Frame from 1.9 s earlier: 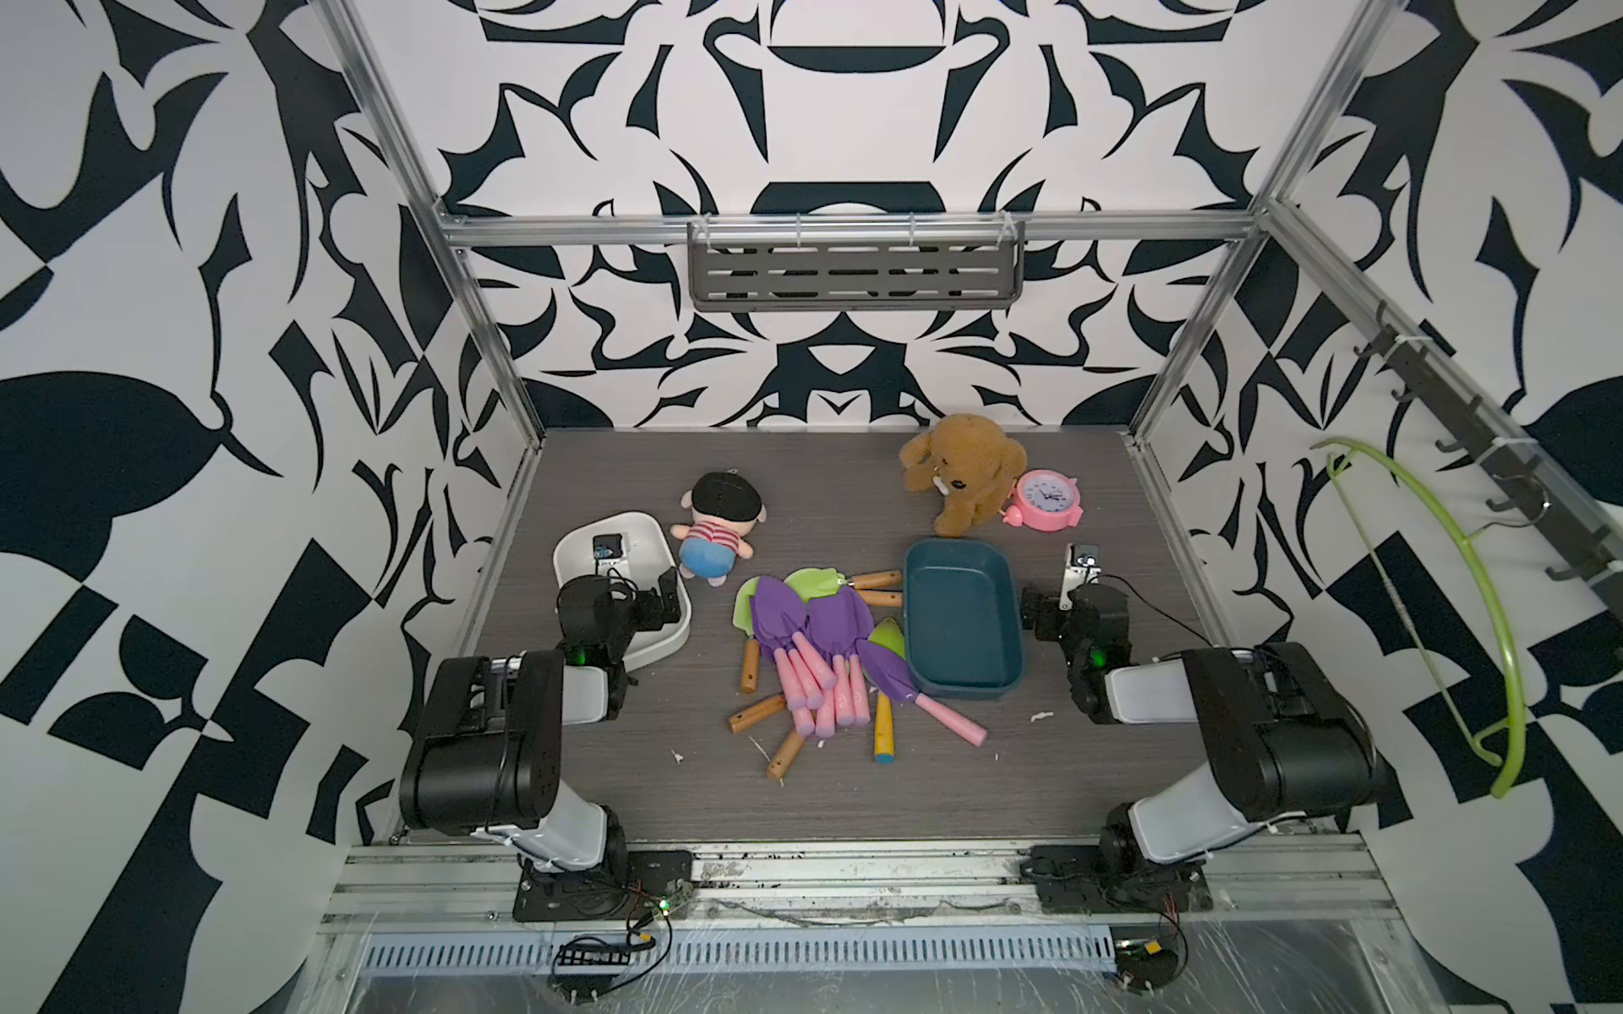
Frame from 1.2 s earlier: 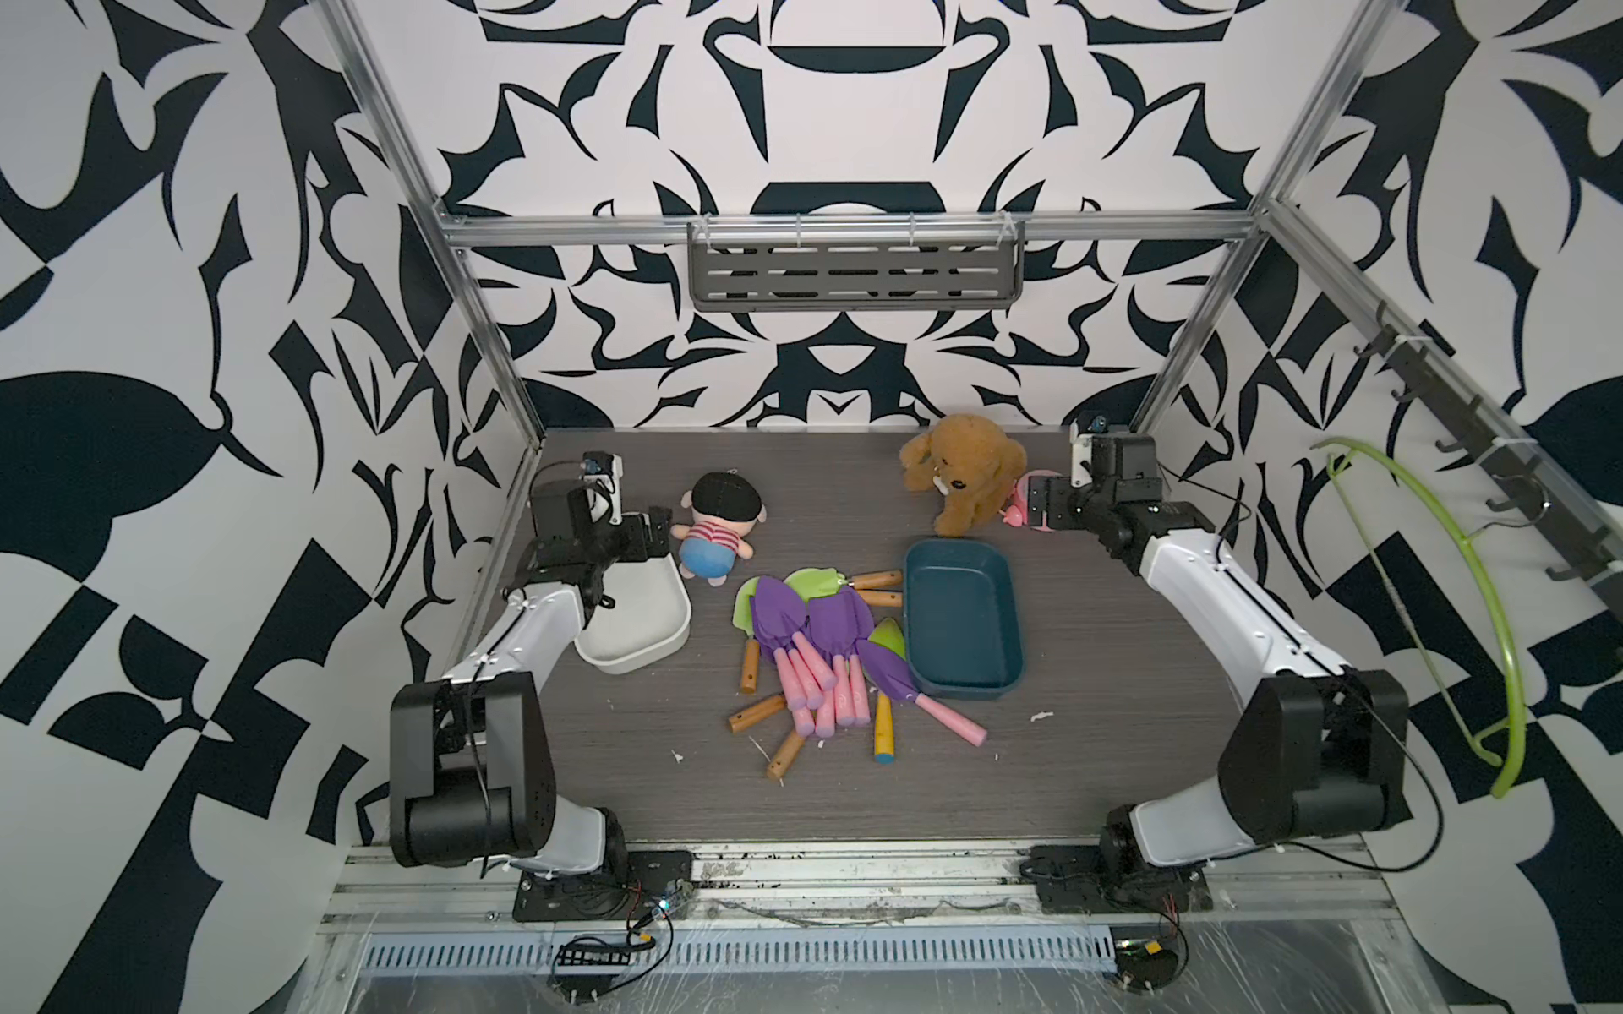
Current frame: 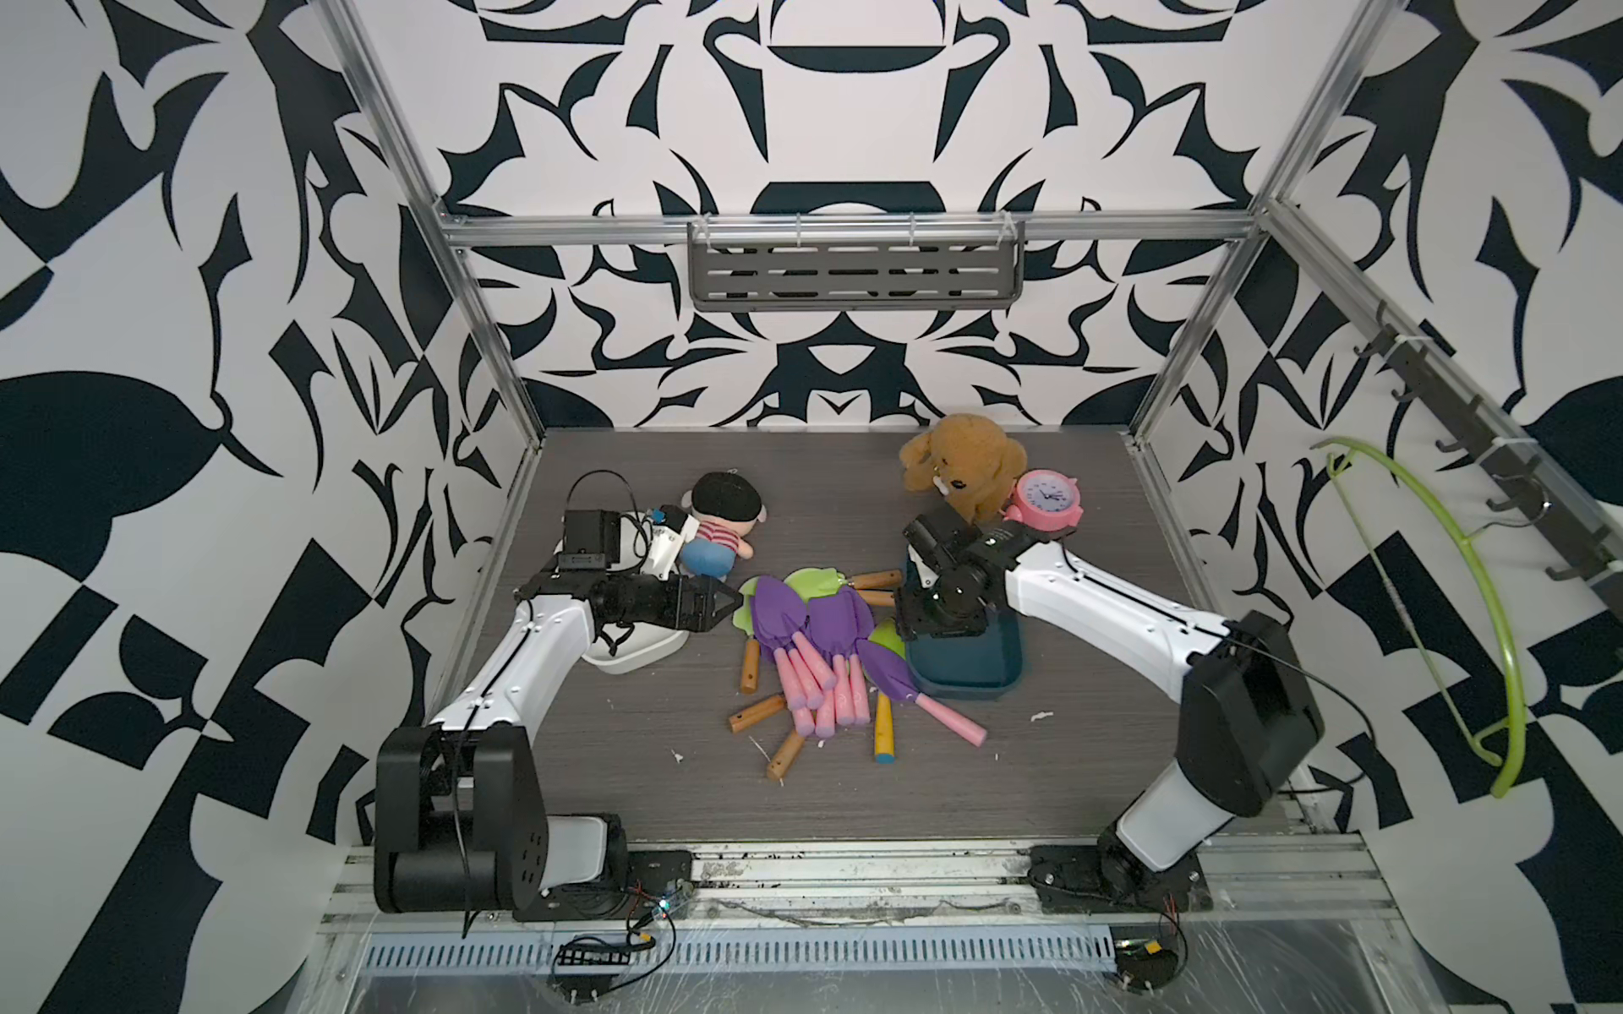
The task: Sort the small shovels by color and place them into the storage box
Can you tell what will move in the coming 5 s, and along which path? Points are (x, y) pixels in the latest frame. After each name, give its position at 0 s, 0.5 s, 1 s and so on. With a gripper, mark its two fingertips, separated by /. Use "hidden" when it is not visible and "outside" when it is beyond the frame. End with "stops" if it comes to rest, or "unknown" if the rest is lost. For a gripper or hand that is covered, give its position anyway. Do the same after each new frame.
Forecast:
teal storage box: (961, 616) (961, 616) (999, 613) stops
pointed purple shovel with pink handle: (916, 690) (916, 690) (918, 692) (918, 692) (918, 692) (921, 692) (921, 697) (941, 621) (991, 608) (969, 611) (967, 615)
robot's left gripper: (697, 594)/(740, 600) (695, 594)/(739, 601) (695, 596)/(739, 602) (702, 594)/(742, 605) (706, 596)/(744, 609) (706, 601)/(744, 614) (706, 601)/(743, 614) (732, 551)/(770, 565) (779, 582)/(818, 598) (768, 605)/(809, 620) (763, 603)/(804, 617)
robot's right gripper: (896, 626)/(936, 625) (893, 612)/(925, 613) (937, 609)/(968, 613) (939, 626)/(964, 619) (929, 715)/(952, 702) (918, 719)/(940, 707) (919, 715)/(929, 710) (936, 632)/(947, 629) (983, 616)/(994, 616) (962, 627)/(972, 626) (956, 633)/(971, 633)

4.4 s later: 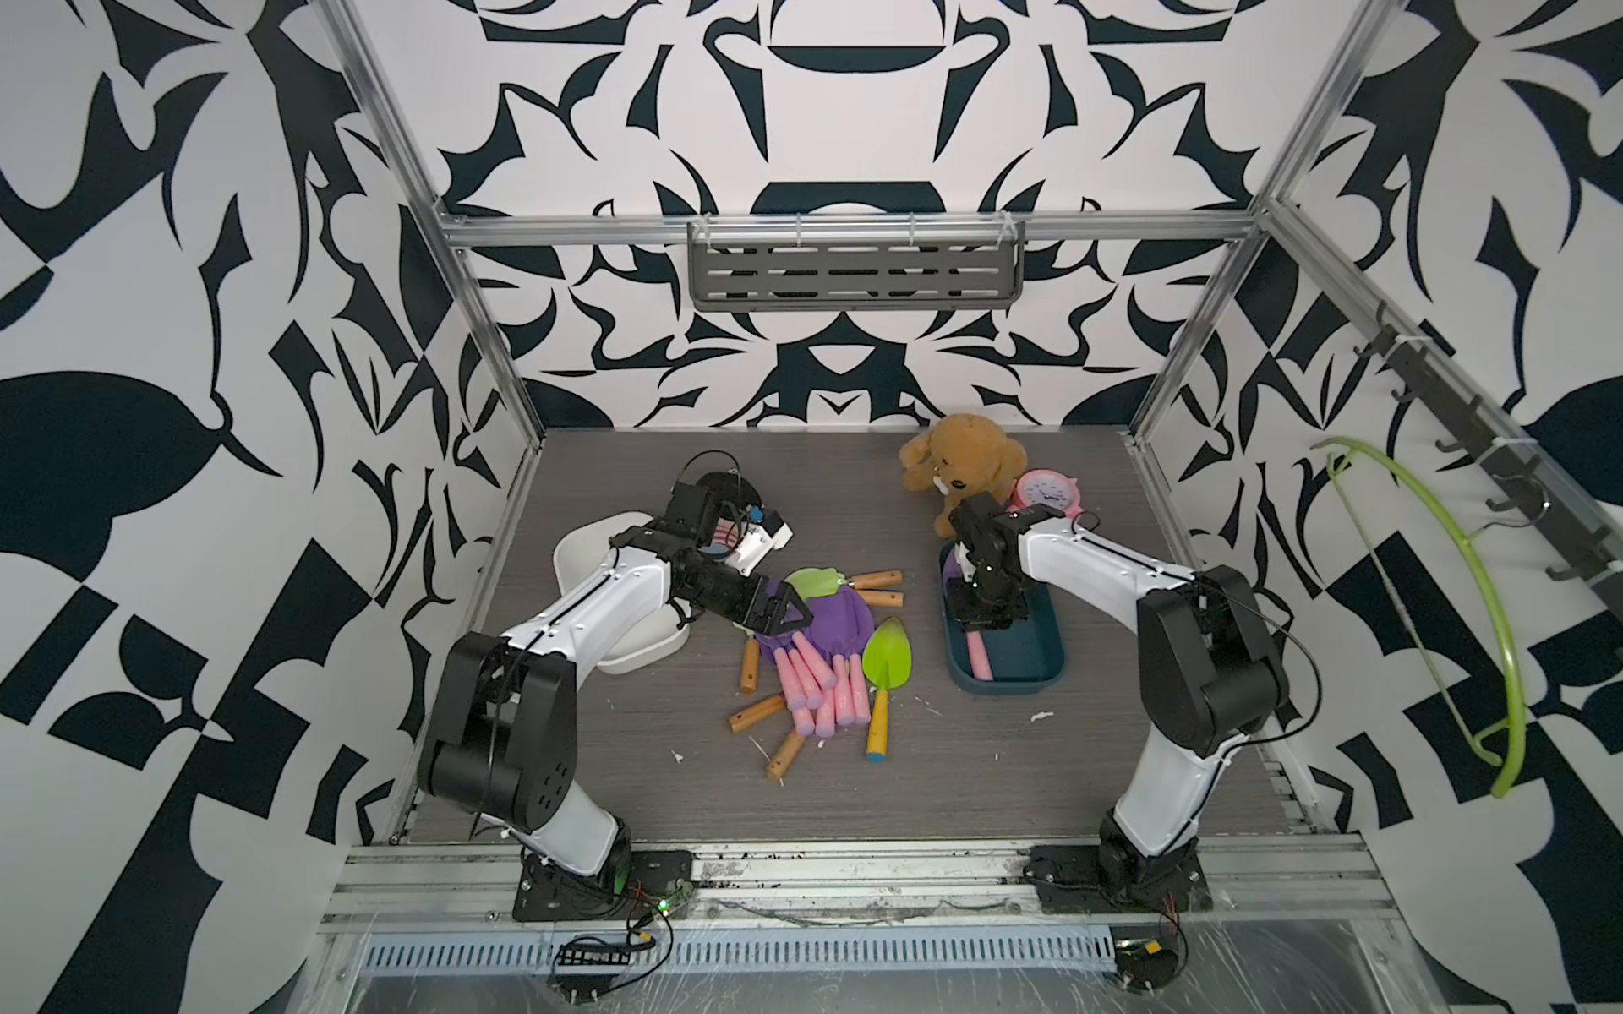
pointed purple shovel with pink handle: (791, 629) (791, 629) (791, 629) (791, 629) (791, 629) (791, 629) (792, 629) (793, 629) (817, 598) (954, 581) (1005, 598)
robot's left gripper: (768, 606)/(809, 620) (764, 604)/(805, 618) (757, 602)/(798, 615) (739, 593)/(774, 617) (734, 604)/(766, 631) (729, 608)/(763, 634) (716, 606)/(751, 628) (712, 602)/(748, 624) (717, 598)/(752, 617) (733, 601)/(765, 617) (733, 601)/(765, 617)
robot's right gripper: (962, 625)/(972, 624) (957, 633)/(971, 633) (954, 630)/(973, 630) (959, 614)/(979, 613) (913, 690)/(934, 688) (863, 692)/(885, 690) (810, 662)/(831, 657) (805, 670)/(820, 665) (822, 656)/(836, 651) (968, 617)/(985, 616) (1011, 638)/(1027, 639)

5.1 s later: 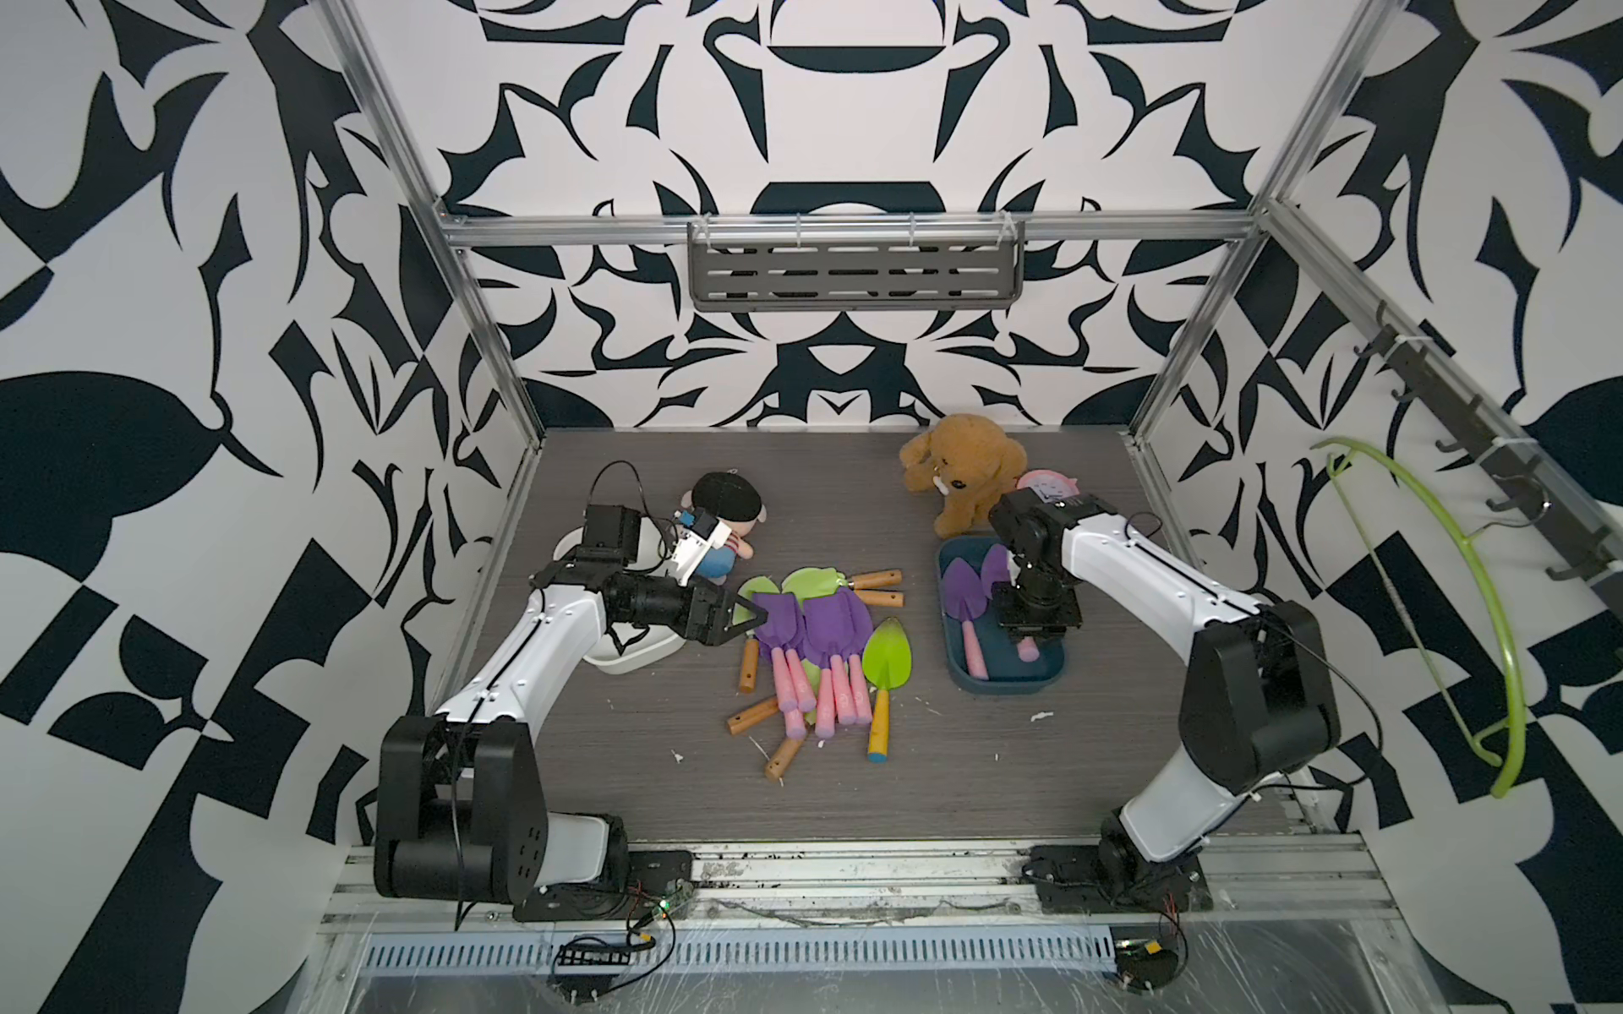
robot's right gripper: (1011, 638)/(1028, 638) (1002, 637)/(1017, 637) (1004, 635)/(1025, 634) (998, 630)/(1019, 629) (1008, 628)/(1022, 627) (1006, 617)/(1029, 618) (969, 636)/(1002, 645) (951, 664)/(985, 672) (959, 680)/(994, 688) (904, 635)/(935, 632) (875, 691)/(905, 687)

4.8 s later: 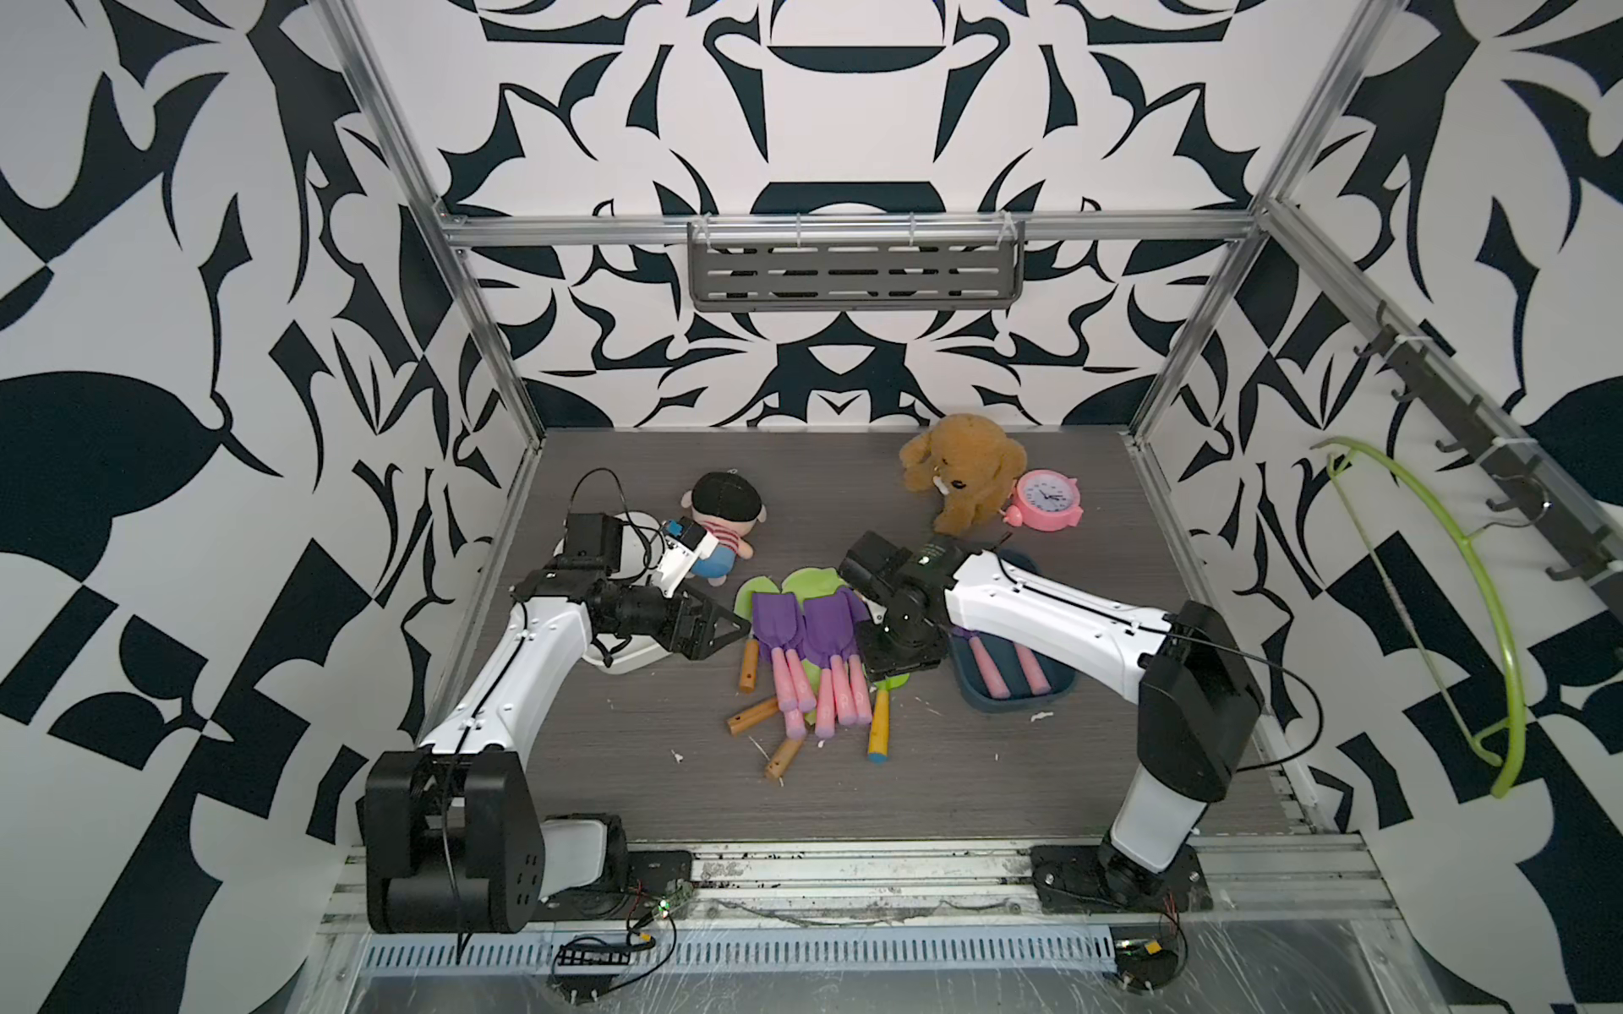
green shovel with yellow handle: (885, 684) (888, 687) (891, 690) (894, 679) (879, 627) (828, 575) (833, 555) (830, 541) (816, 542) (804, 545) (799, 551)
robot's left gripper: (712, 605)/(748, 628) (712, 605)/(748, 627) (710, 605)/(746, 627) (711, 606)/(746, 627) (749, 607)/(776, 621) (792, 619)/(810, 627) (791, 611)/(811, 619) (798, 615)/(813, 622) (799, 611)/(813, 614) (802, 610)/(808, 611) (797, 613)/(799, 616)
robot's right gripper: (867, 669)/(897, 664) (877, 707)/(905, 704) (868, 711)/(894, 709) (886, 713)/(898, 711) (863, 640)/(876, 640) (811, 600)/(823, 601) (816, 582)/(828, 583) (814, 565)/(826, 567) (794, 560)/(805, 563) (781, 568)/(794, 570) (803, 543)/(833, 536)

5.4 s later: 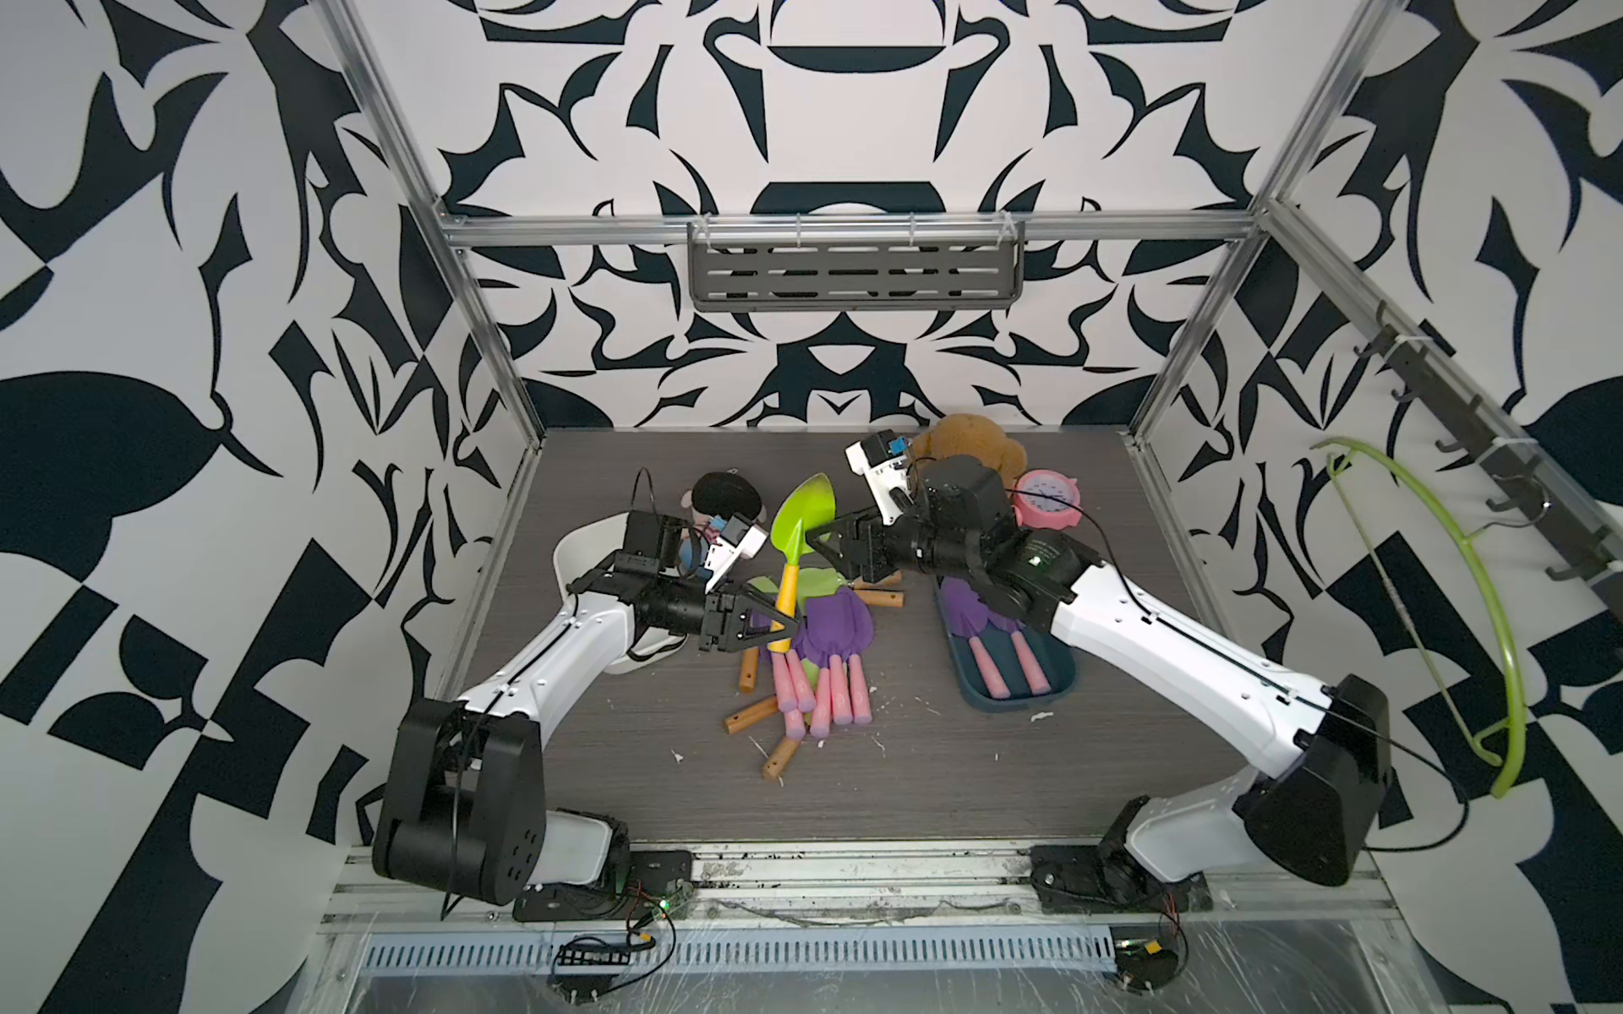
green shovel with yellow handle: (796, 555) (792, 555) (832, 575) (816, 597) (794, 598) (722, 588) (651, 578) stops
robot's left gripper: (798, 624)/(797, 629) (798, 628)/(795, 633) (779, 609)/(791, 623) (778, 595)/(801, 617) (791, 619)/(802, 628) (732, 587)/(742, 587) (637, 591)/(648, 585) (640, 599)/(651, 593) (647, 602)/(662, 593) (637, 596)/(668, 580) (645, 572)/(687, 558)
robot's right gripper: (809, 533)/(834, 522) (803, 507)/(807, 504) (855, 529)/(855, 529) (843, 555)/(843, 555) (819, 550)/(820, 550) (808, 545)/(830, 547) (815, 562)/(837, 563) stops

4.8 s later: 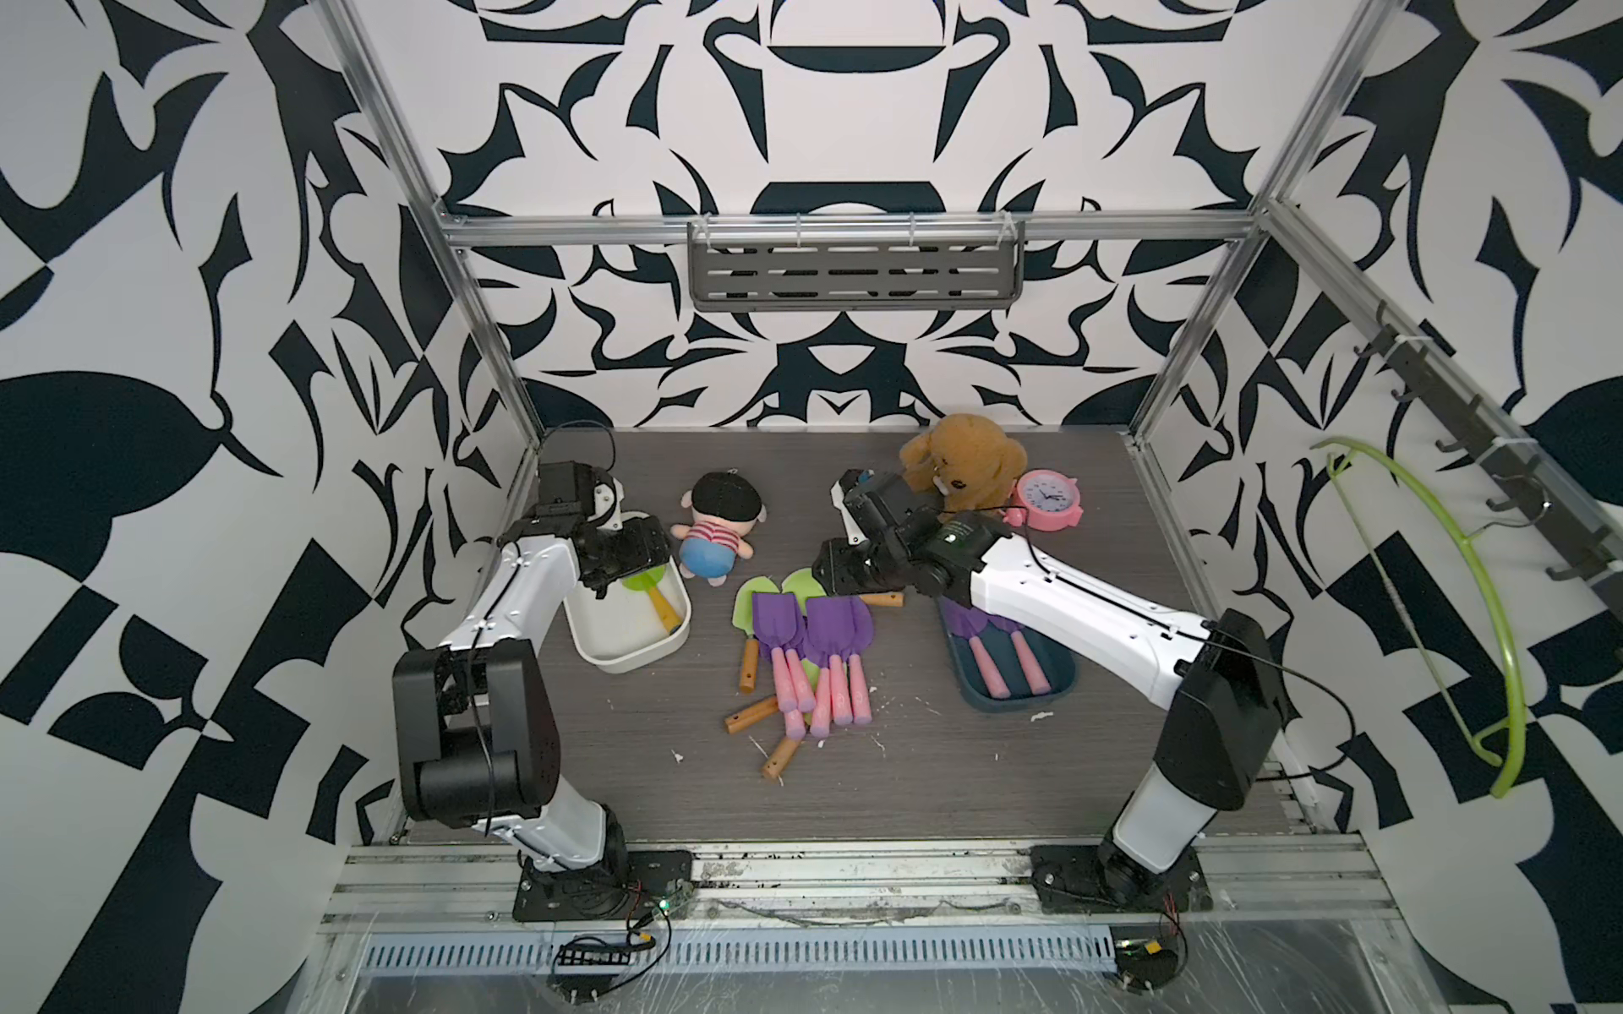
white storage box: (621, 593) (621, 593) (621, 593) (619, 618) (620, 636) stops
green shovel with yellow handle: (652, 583) (652, 583) (652, 583) (652, 603) (655, 623) stops
robot's left gripper: (630, 564)/(673, 547) (669, 581)/(702, 573) (668, 615)/(694, 612) (659, 669)/(689, 675) (647, 689)/(682, 702) (720, 608)/(755, 610) (727, 625)/(761, 623) stops
robot's right gripper: (811, 567)/(834, 566) (805, 572)/(828, 571) (804, 574)/(827, 573) (797, 581)/(819, 579) (797, 585)/(820, 583) (851, 647)/(875, 643) (858, 678)/(881, 676) (843, 682)/(864, 680) (855, 676)/(873, 674) (864, 679)/(879, 677) (897, 685)/(911, 683)

